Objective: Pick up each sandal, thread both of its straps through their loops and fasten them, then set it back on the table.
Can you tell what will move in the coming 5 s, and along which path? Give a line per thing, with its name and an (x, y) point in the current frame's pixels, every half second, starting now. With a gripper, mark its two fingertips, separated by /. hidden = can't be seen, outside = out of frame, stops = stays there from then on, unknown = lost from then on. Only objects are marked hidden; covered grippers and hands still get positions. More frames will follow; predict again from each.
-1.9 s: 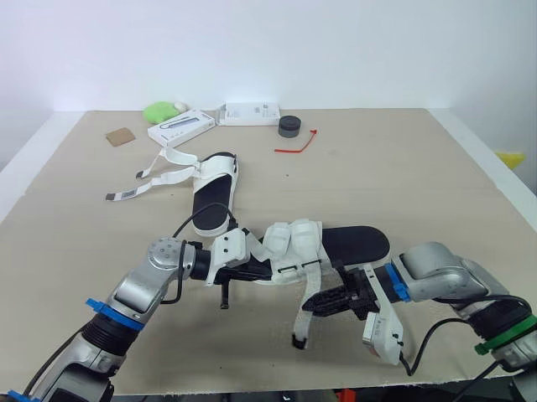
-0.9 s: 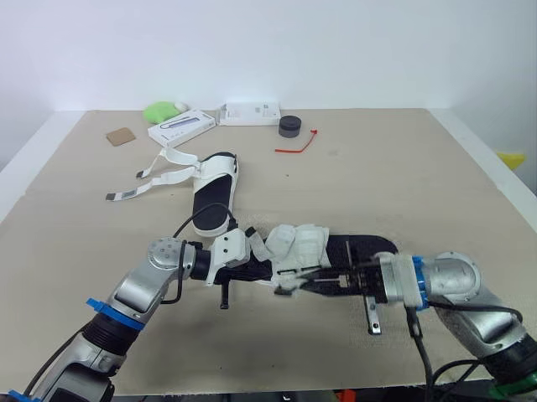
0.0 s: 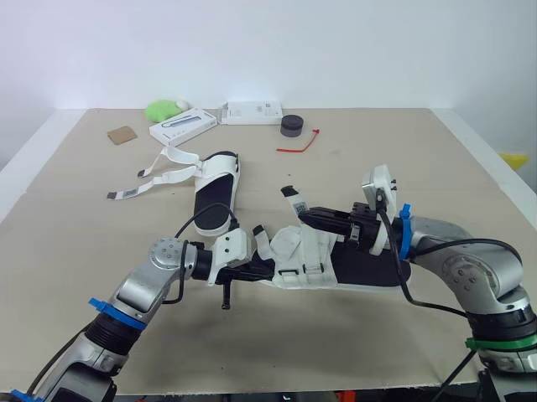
right gripper: (299, 215)/(301, 214) (308, 220)/(311, 219) (309, 228)/(327, 215) (303, 227)/(314, 217) (297, 226)/(301, 218) (298, 225)/(301, 220) (298, 237)/(297, 216) (294, 258)/(286, 215) (293, 263)/(279, 223) stops

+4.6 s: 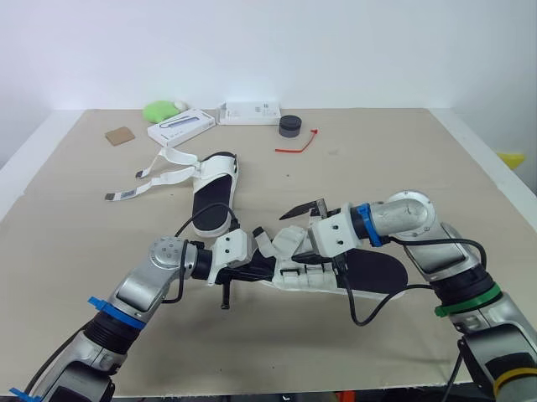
right gripper: (291, 258)/(279, 219) (288, 263)/(276, 222) (285, 267)/(272, 226) (284, 266)/(272, 225) (284, 264)/(273, 224) (284, 262)/(274, 223) (282, 255)/(276, 233) (281, 242)/(279, 233) (284, 221)/(286, 217) (279, 219)/(282, 217) (273, 227)/(276, 226)

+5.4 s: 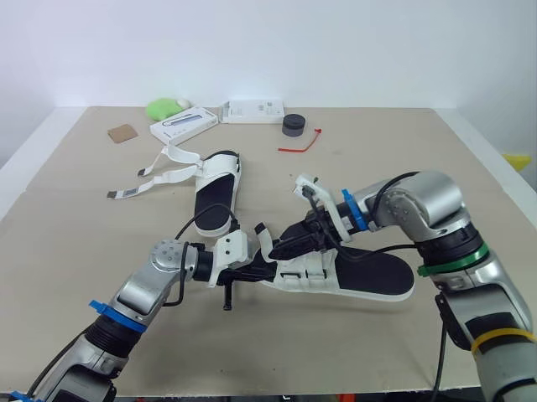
right gripper: (268, 255)/(271, 251) (261, 255)/(263, 252) (265, 247)/(268, 245) (275, 222)/(278, 219) (284, 251)/(274, 215) (295, 259)/(277, 220) (294, 260)/(274, 224) (281, 244)/(275, 225) (279, 222)/(282, 218) (294, 207)/(296, 208) (302, 207)/(305, 212)

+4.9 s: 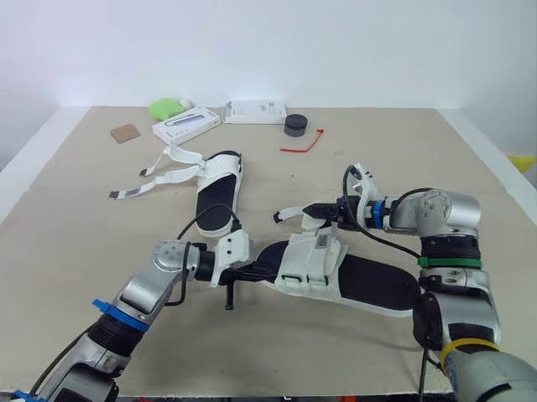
right gripper: (303, 209)/(305, 211) (300, 195)/(305, 214) (294, 189)/(302, 214) (294, 183)/(300, 209) (292, 183)/(300, 209) (291, 182)/(300, 208) (295, 177)/(303, 200) (300, 175)/(307, 191) (300, 182)/(303, 182) (286, 213)/(288, 213) (279, 241)/(285, 256)

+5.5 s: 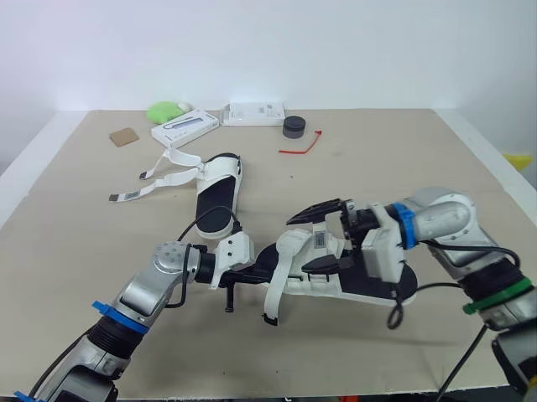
white and black strap sandal: (331, 269) (331, 269) (331, 270) (326, 256) (321, 243) stops
left gripper: (277, 277)/(274, 281) (277, 277)/(275, 281) (278, 276)/(275, 281) (278, 271)/(276, 275) (279, 265)/(276, 270) (279, 263)/(276, 267) stops
right gripper: (286, 223)/(301, 269) (282, 268)/(294, 279) (278, 312)/(286, 290) (283, 305)/(293, 285) (288, 298)/(300, 280) (283, 290)/(292, 280) (279, 282)/(284, 281) (283, 244)/(287, 244) (288, 238)/(292, 238) (289, 241)/(292, 241) (287, 243)/(290, 243)

